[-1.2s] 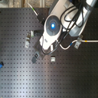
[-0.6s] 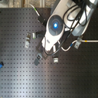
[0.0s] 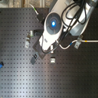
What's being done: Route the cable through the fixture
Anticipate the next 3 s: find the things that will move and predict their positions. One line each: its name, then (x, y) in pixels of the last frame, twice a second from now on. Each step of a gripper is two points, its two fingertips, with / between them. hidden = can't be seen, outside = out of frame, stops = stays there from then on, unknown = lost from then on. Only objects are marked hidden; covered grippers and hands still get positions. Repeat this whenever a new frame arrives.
white cable with colored tape: (57, 41) (57, 41) (56, 41) (56, 42) (57, 43) (57, 43) (57, 44)
robot gripper: (50, 32)/(52, 34) (50, 32)/(52, 34) (49, 32)/(51, 34) (49, 32)/(51, 34) (50, 33)/(52, 35) (50, 34)/(52, 35) (50, 34)/(52, 36)

